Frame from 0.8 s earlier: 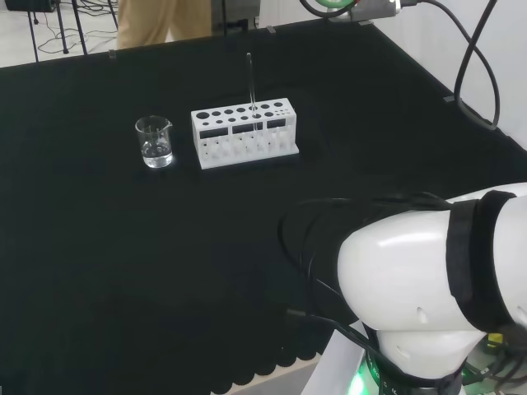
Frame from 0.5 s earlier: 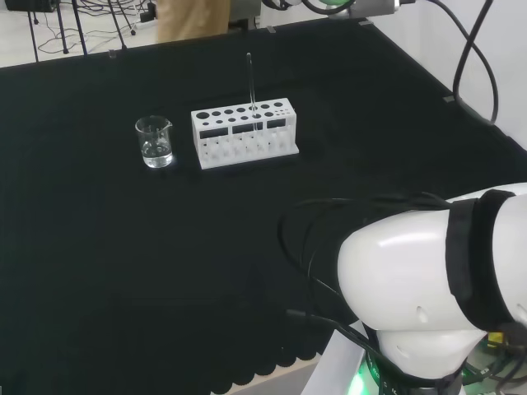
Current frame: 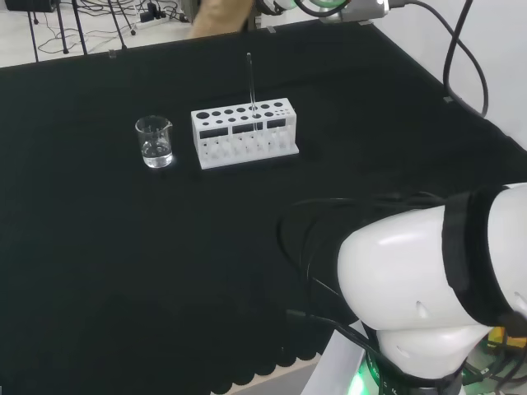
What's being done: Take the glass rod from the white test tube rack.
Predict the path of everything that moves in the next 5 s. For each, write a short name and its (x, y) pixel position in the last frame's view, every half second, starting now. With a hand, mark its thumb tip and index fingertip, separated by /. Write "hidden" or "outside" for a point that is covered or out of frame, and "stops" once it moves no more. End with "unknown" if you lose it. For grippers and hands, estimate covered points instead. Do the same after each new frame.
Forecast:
robot hand: outside outside outside (251, 5)/(252, 0) (251, 11)/(250, 0) (247, 33)/(246, 16) (243, 52)/(242, 33) (245, 64)/(244, 45) (250, 74)/(249, 57) (252, 76)/(251, 61) (255, 72)/(251, 63)

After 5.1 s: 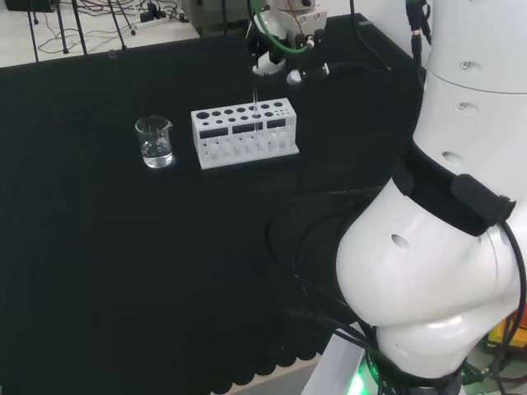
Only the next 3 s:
clear glass rod: (255, 100) (254, 100) (253, 100) (254, 95) (253, 84) (249, 70) (245, 55)
robot hand: (256, 71)/(251, 63) (253, 71)/(248, 63) (253, 72)/(247, 62) (255, 66)/(250, 57) (255, 53)/(249, 45) (253, 37)/(247, 29) (250, 20)/(245, 12)

